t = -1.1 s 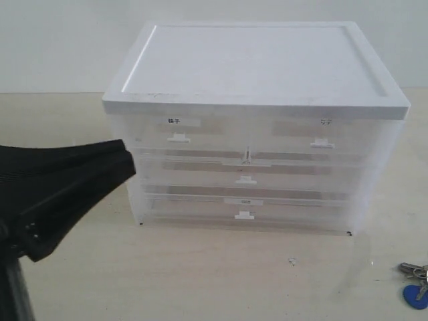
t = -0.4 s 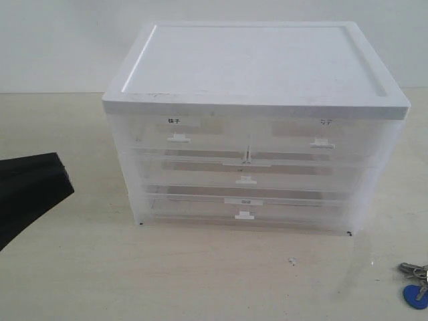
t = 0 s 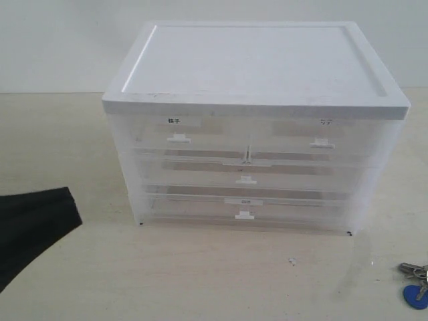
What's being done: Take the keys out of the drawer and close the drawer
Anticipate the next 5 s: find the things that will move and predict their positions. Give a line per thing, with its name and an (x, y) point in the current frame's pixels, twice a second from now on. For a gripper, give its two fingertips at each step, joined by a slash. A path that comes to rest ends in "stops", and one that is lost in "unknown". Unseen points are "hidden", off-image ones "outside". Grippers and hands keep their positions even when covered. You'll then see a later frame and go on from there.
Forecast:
robot's left gripper: (74, 199)/(76, 205) (12, 193)/(15, 197) outside outside outside stops

